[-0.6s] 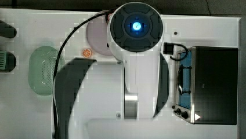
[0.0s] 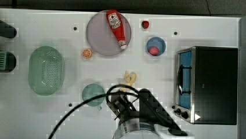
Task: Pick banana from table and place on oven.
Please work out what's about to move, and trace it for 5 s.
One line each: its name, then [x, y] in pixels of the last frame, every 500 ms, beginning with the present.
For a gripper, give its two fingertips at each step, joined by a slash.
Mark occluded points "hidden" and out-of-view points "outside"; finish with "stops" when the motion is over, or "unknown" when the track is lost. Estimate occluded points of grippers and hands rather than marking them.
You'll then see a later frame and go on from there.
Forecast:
yellow peeled banana: [128, 81] [128, 81] [128, 81] [128, 81] hidden hidden [128, 78] hidden [150, 50] [182, 54] [216, 82]
gripper: [143, 123]/[123, 99] [141, 94]/[126, 74] [136, 94]/[125, 79] [134, 87]/[123, 74] [132, 94]/[123, 82] [129, 87]/[125, 83] [130, 82]/[127, 77] [131, 81]/[126, 75] [142, 76]/[135, 67] [181, 71]/[176, 63] [227, 97]/[221, 90]

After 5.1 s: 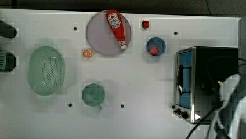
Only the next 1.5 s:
yellow peeled banana: [223, 91] [216, 95] hidden hidden
gripper: [234, 101]/[229, 95] [239, 106]/[225, 90] [235, 87]/[217, 71] [195, 97]/[177, 74]

